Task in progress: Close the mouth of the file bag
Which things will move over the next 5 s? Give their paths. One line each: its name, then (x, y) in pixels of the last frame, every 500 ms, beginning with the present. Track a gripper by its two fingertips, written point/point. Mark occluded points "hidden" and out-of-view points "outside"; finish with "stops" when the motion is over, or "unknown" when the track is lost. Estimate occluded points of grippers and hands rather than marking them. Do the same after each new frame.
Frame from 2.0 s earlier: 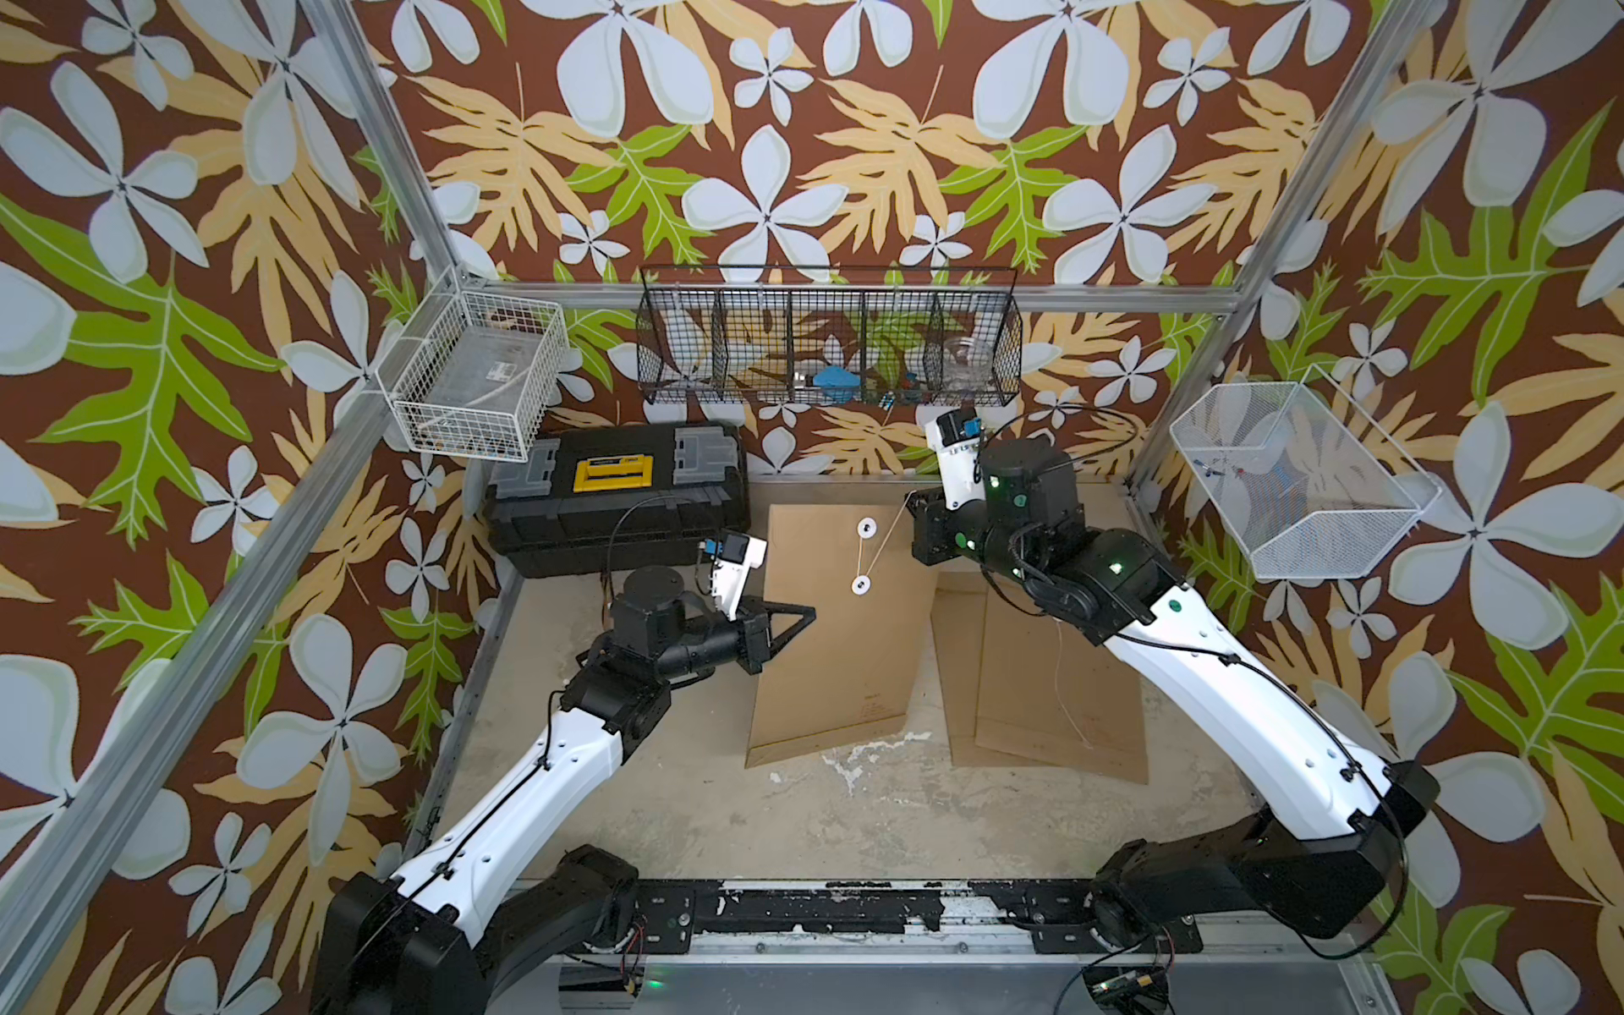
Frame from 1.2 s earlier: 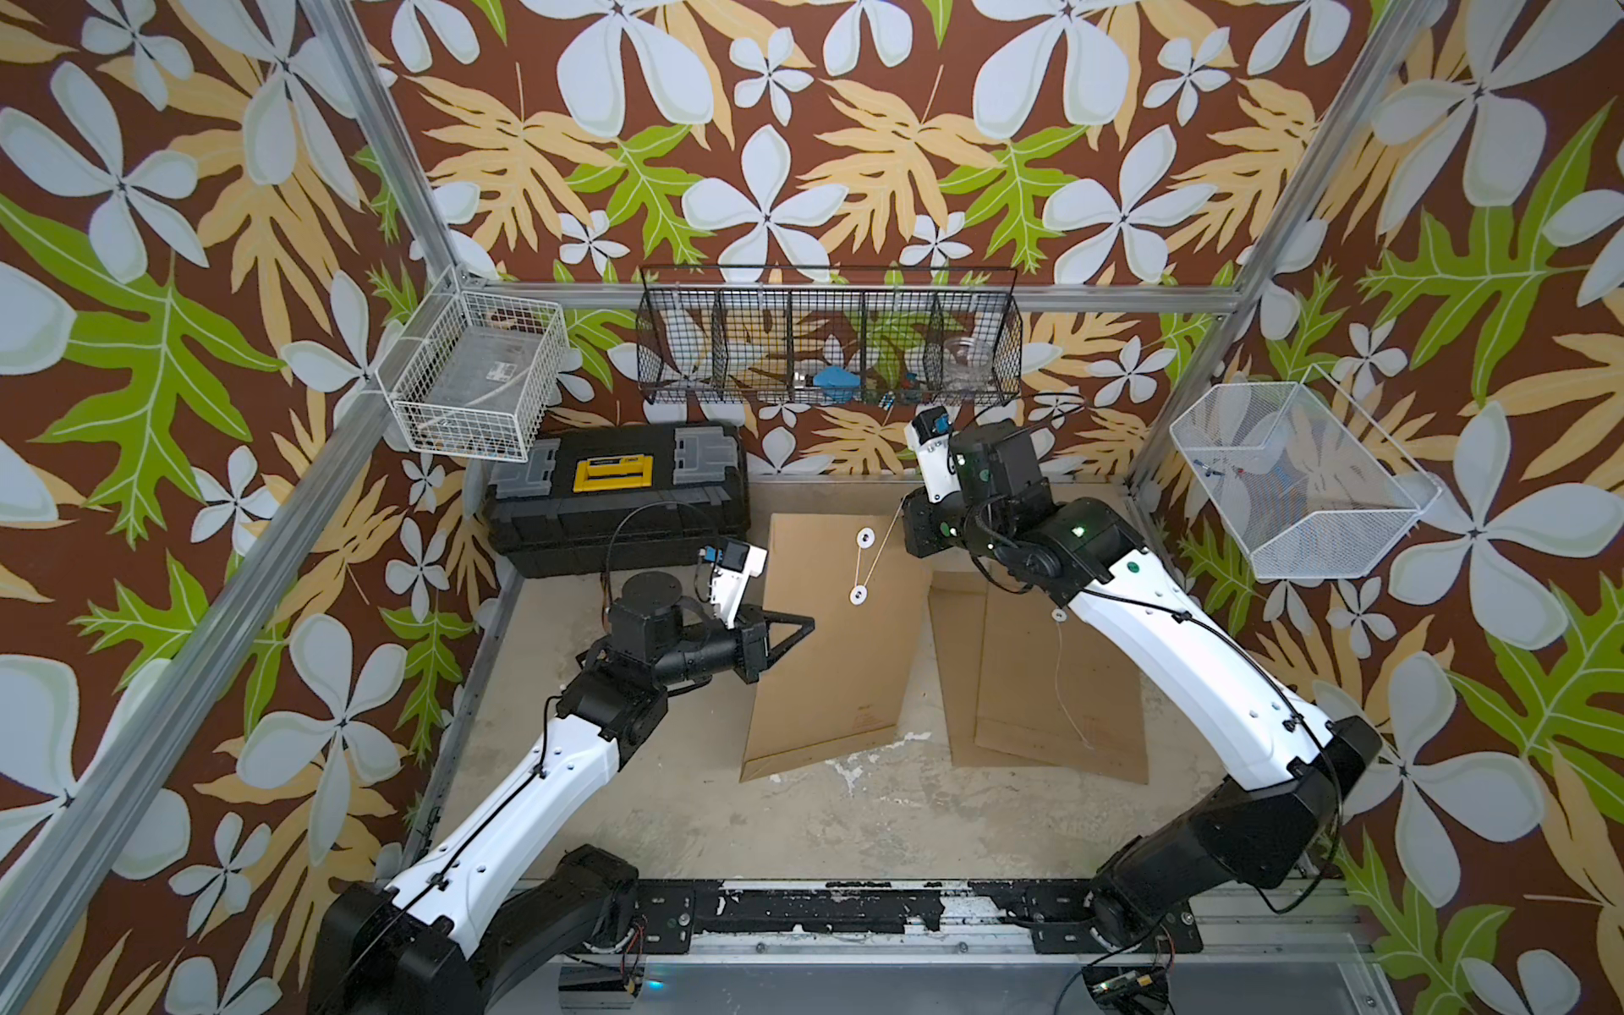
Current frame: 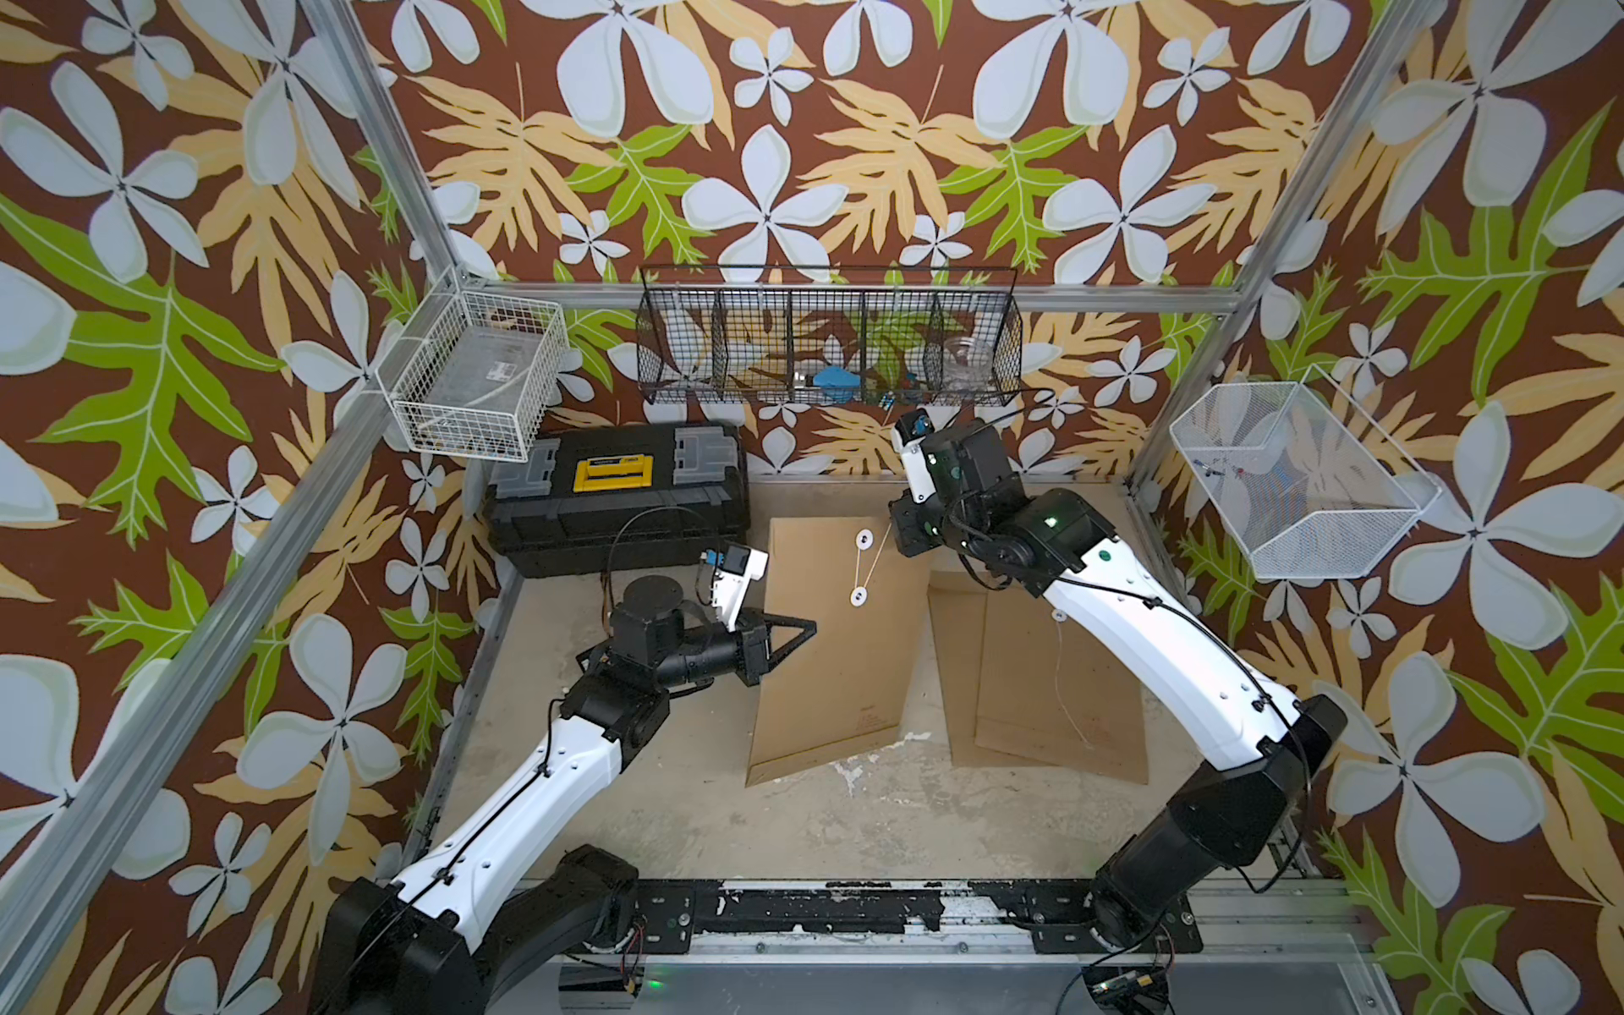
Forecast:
robot's right gripper: (903, 502)/(904, 502) (873, 504)/(874, 504) (851, 520)/(852, 519) (838, 539)/(843, 536) (851, 554)/(856, 552) (841, 576)/(843, 575) (847, 593)/(848, 592) (858, 588)/(862, 587) (861, 582)/(869, 579) stops

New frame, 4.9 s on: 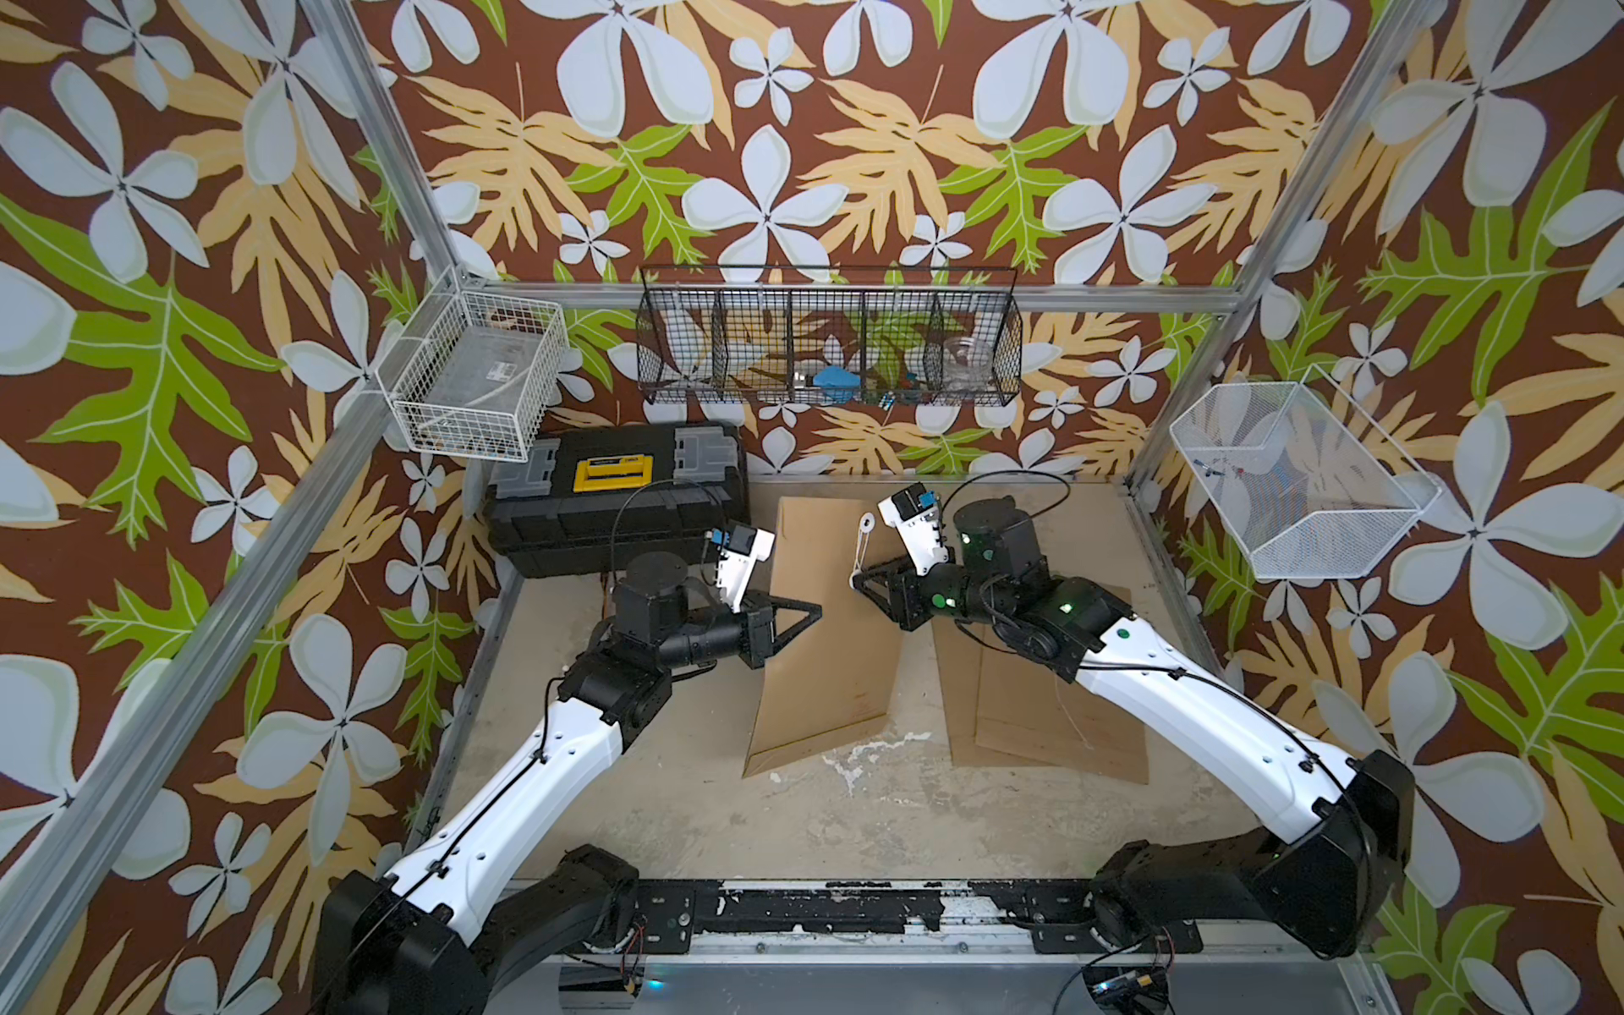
robot's right gripper: (854, 582)/(868, 574) (864, 572)/(865, 572) (887, 564)/(887, 564) (910, 548)/(911, 547) (905, 573)/(921, 565) (874, 568)/(894, 555) (868, 560)/(879, 553) (876, 559)/(877, 558) (879, 573)/(880, 572) stops

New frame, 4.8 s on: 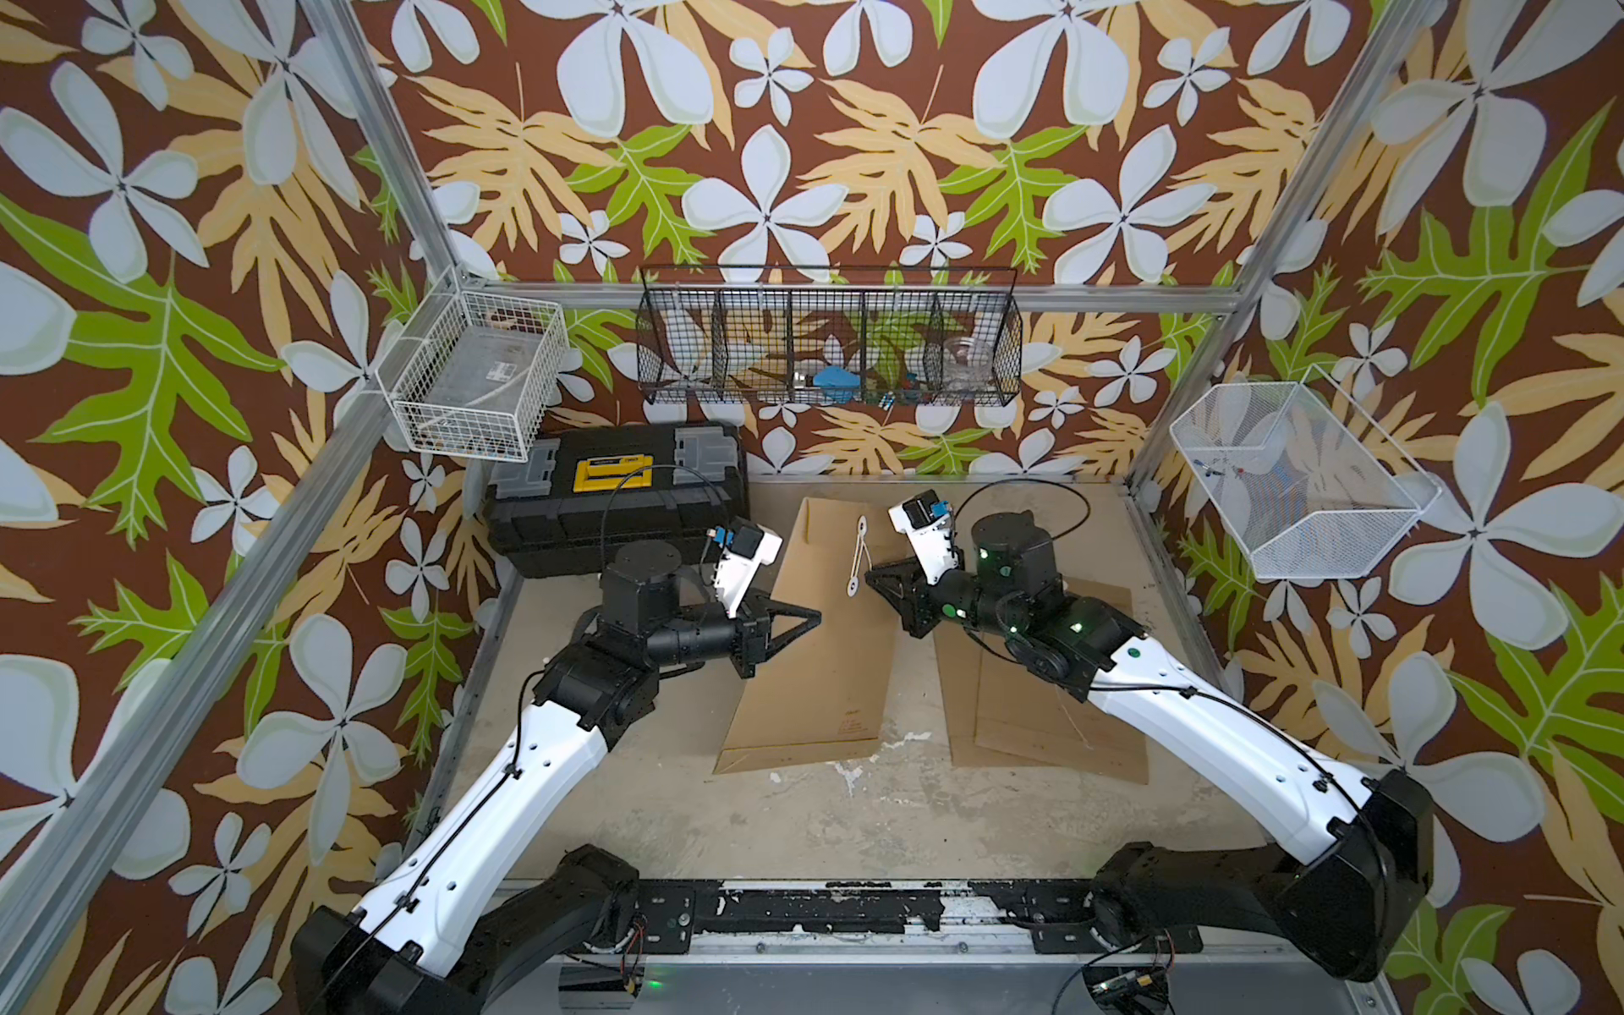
brown string-tie file bag: (820, 632) (825, 631) (830, 629) (827, 641) (827, 649) (827, 647) (827, 642) (829, 637) (833, 637) (839, 658) (818, 711)
robot's left gripper: (818, 617)/(819, 617) (814, 613)/(815, 614) (813, 615)/(814, 616) (813, 625)/(814, 626) (814, 632)/(815, 633) (816, 625)/(817, 626) (814, 625)/(815, 625) (814, 619)/(815, 620) (805, 618)/(805, 619) (792, 612)/(792, 612) (687, 628)/(716, 620)
robot's right gripper: (867, 577)/(872, 573) (886, 573)/(887, 572) (912, 549)/(914, 549) (910, 535)/(911, 534) (882, 541)/(883, 540) (860, 571)/(861, 571) (879, 579)/(880, 579) (899, 571)/(900, 571) (904, 625)/(928, 621) (900, 646)/(901, 645) (881, 706)/(882, 707)

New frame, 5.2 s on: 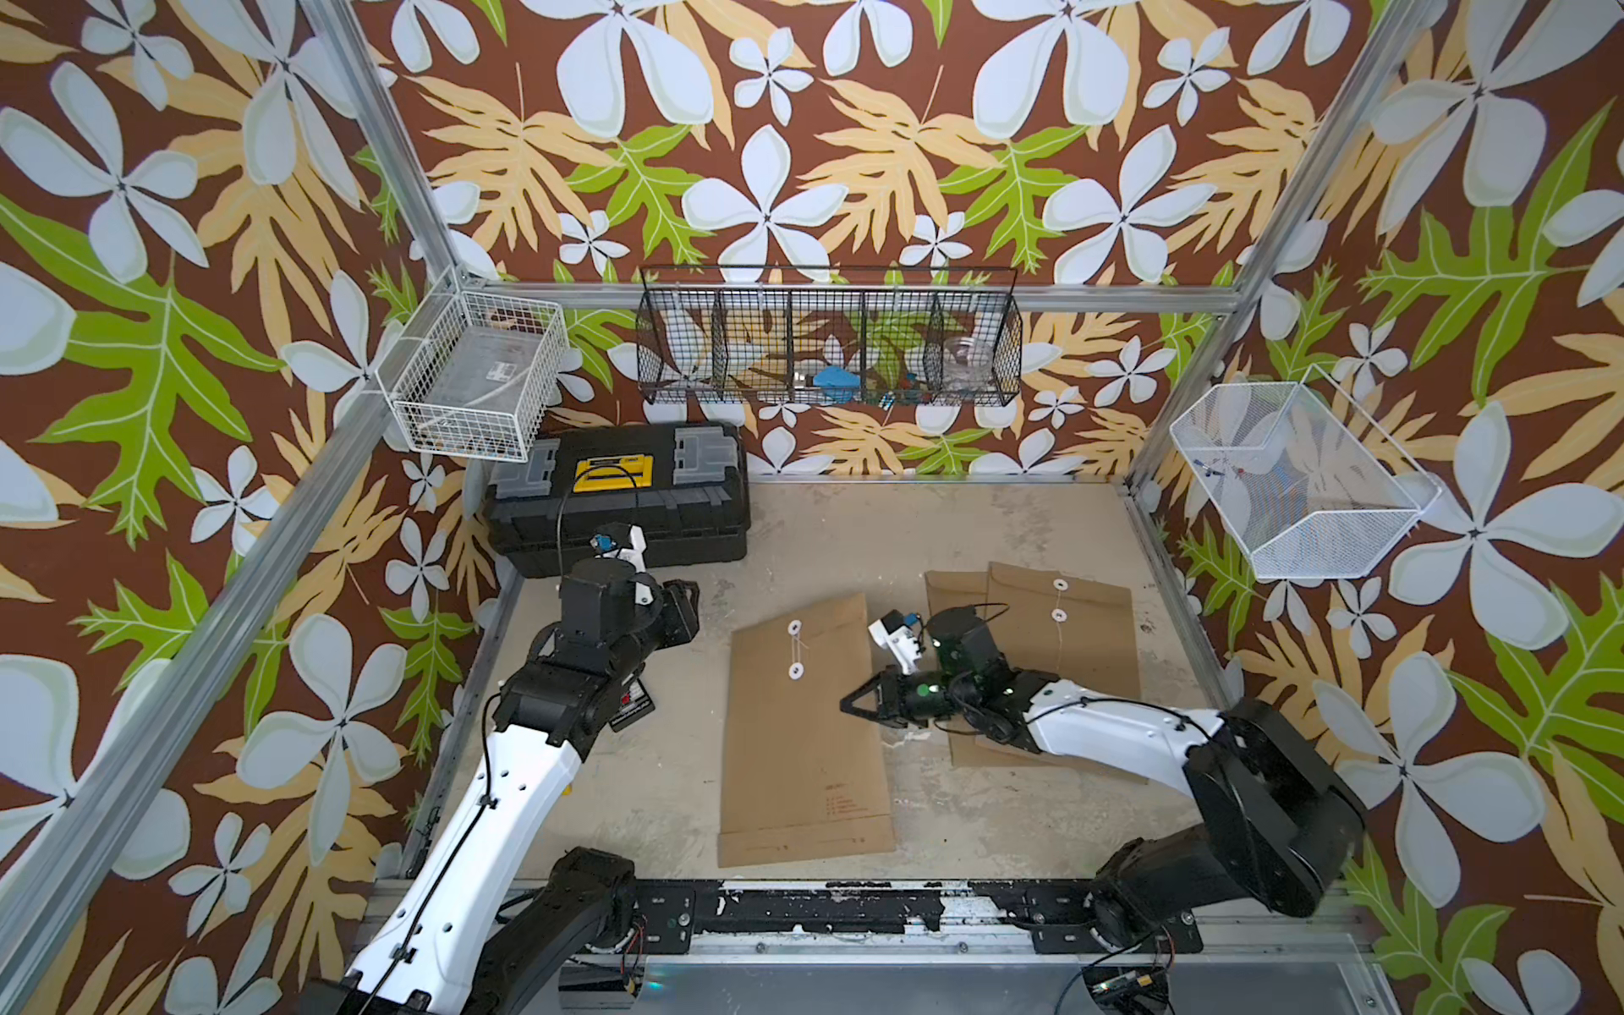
brown string-tie file bag: (804, 733) (737, 723) (693, 716) stops
brown string-tie file bag: (1058, 670) (1058, 670) (1058, 670) (1058, 670) (1057, 668) (1045, 657) (1040, 651) (1038, 647) (1033, 644) (979, 599) (922, 561)
robot's left gripper: (667, 598)/(698, 590) (676, 581)/(707, 576) (686, 575)/(716, 570) (776, 598)/(811, 601) (945, 662)/(981, 670) (960, 670)/(999, 674) (971, 674)/(1005, 670) (993, 657)/(1015, 647) (989, 677)/(990, 676) (944, 634)/(945, 635) (874, 633)/(875, 634)
robot's right gripper: (842, 706)/(842, 706) (757, 689)/(758, 689) (743, 678)/(769, 680) (947, 644)/(992, 653) (1075, 677)/(1126, 718) (1058, 670)/(1103, 706) (1060, 666)/(1104, 700) (1060, 667)/(1104, 700) (1056, 665)/(1098, 697) (1033, 594)/(1078, 623) (994, 560)/(1009, 575)

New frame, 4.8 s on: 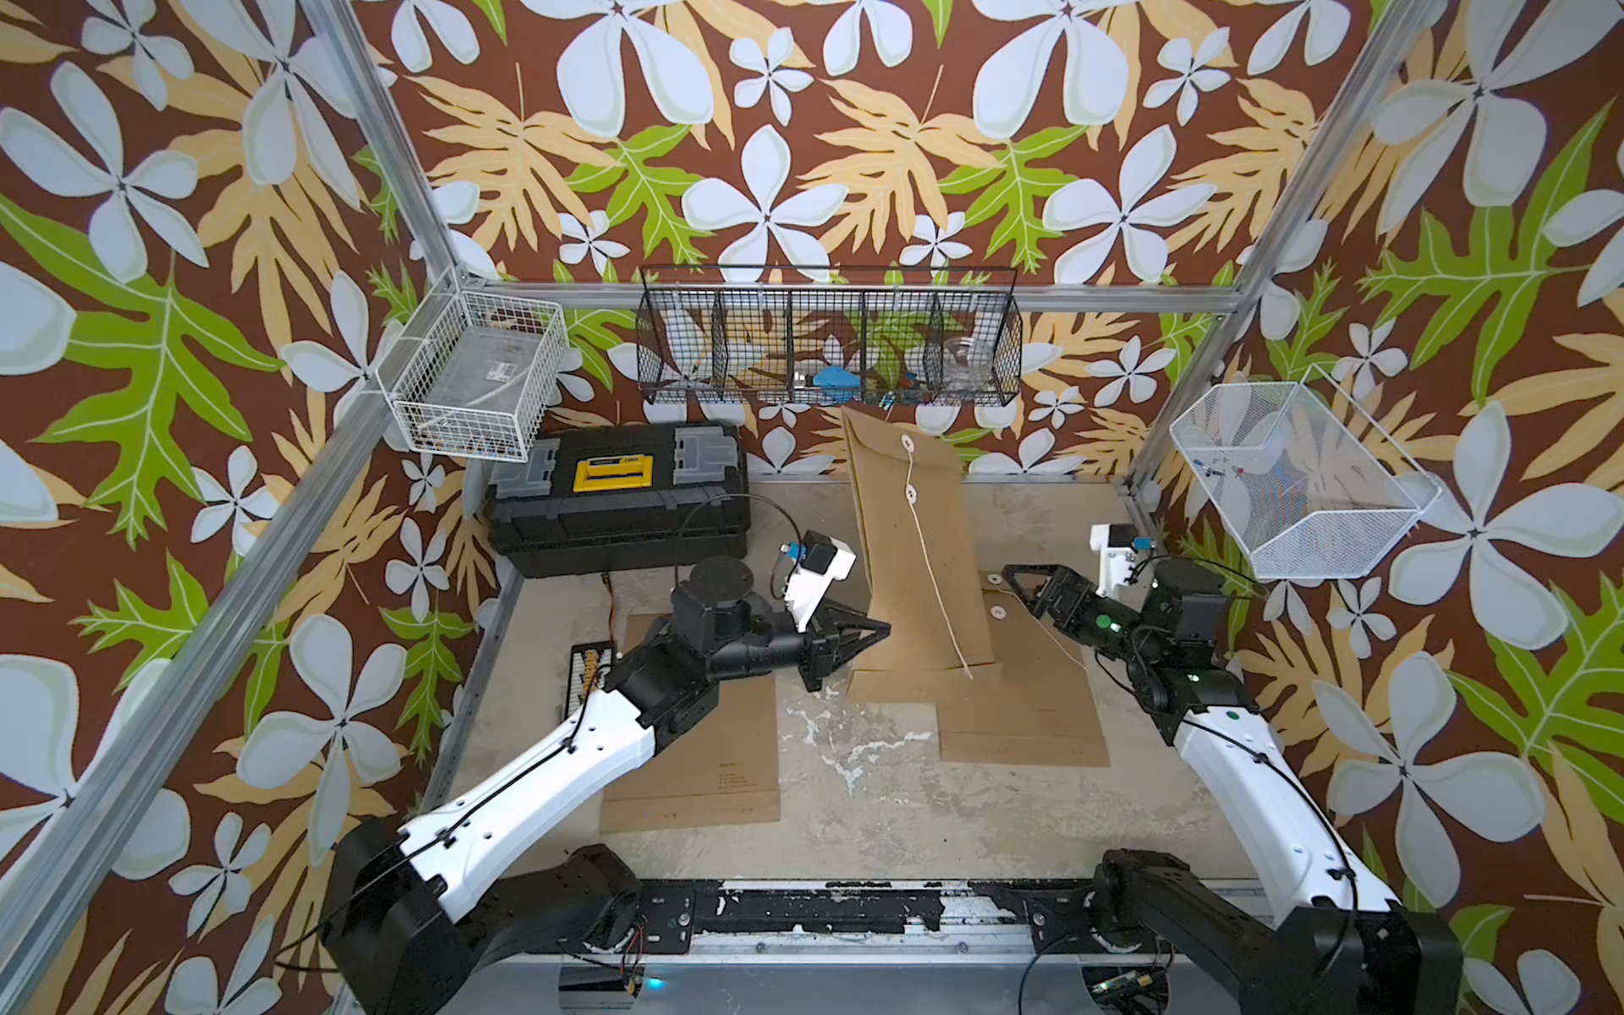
brown string-tie file bag: (916, 563) (934, 555) (935, 557) (914, 569) (894, 563) (851, 518) (838, 499) (852, 494) (861, 492) stops
robot's left gripper: (887, 628)/(888, 629) (853, 635)/(854, 637) (837, 610)/(843, 626) (848, 557)/(852, 571) (849, 542)/(849, 542) (798, 495)/(798, 495) (795, 491)/(795, 492) (813, 500)/(814, 501) (825, 503)/(825, 504) stops
robot's right gripper: (1006, 570)/(1034, 589) (991, 550)/(990, 549) (991, 547)/(990, 547) (961, 564)/(961, 564) (953, 567)/(953, 566) (962, 571)/(971, 564) (885, 622)/(900, 612) (864, 606)/(879, 596) (857, 597)/(870, 591) (856, 586)/(869, 582) (863, 576)/(865, 576)

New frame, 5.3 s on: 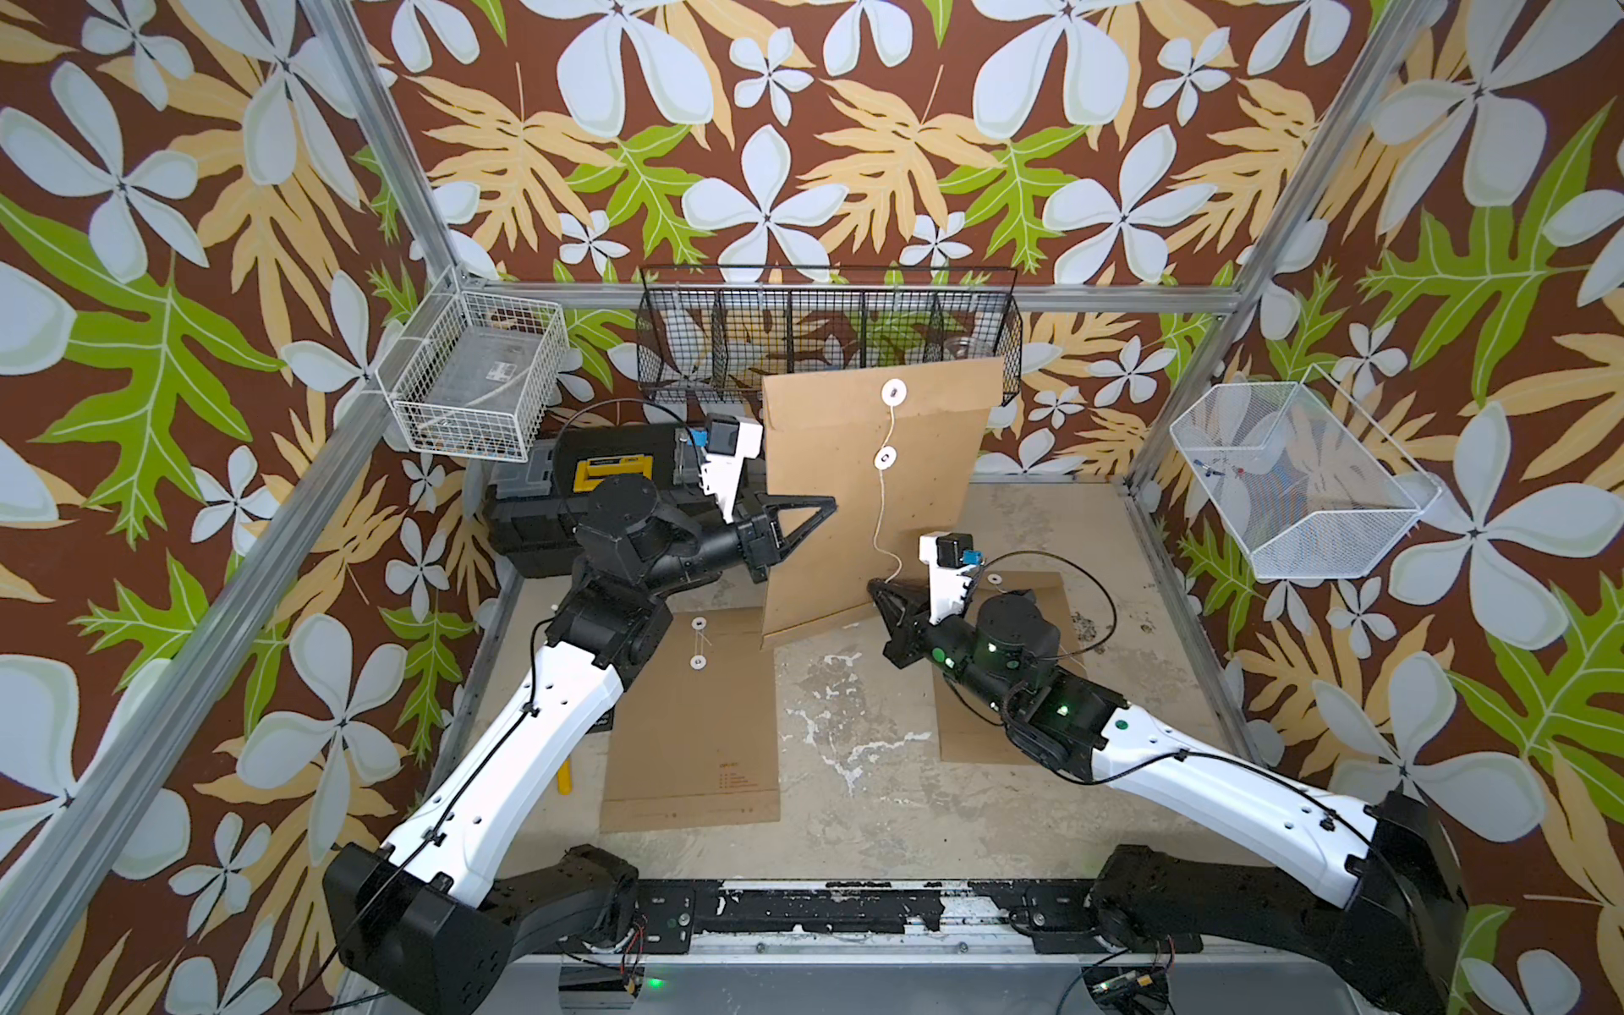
brown string-tie file bag: (870, 495) (860, 523) (851, 563) (853, 592) (852, 597) (850, 601) (840, 582) (824, 565) (829, 557) (844, 540) (850, 540)
robot's left gripper: (832, 501)/(833, 502) (818, 522)/(818, 523) (813, 563)/(813, 563) (812, 582)/(813, 582) (813, 584)/(814, 584) (812, 596)/(813, 597) (804, 563)/(804, 563) (791, 548)/(792, 548) (793, 541)/(794, 541) (809, 533)/(810, 533) (820, 543)/(821, 543)
robot's right gripper: (870, 585)/(871, 584) (892, 593)/(893, 593) (942, 564)/(943, 564) (984, 536)/(986, 535) (1005, 515)/(1006, 514) (1010, 499)/(1011, 499) (989, 533)/(991, 533) (852, 593)/(853, 592) (818, 608)/(818, 607) (808, 661)/(809, 661) (785, 668)/(786, 667)

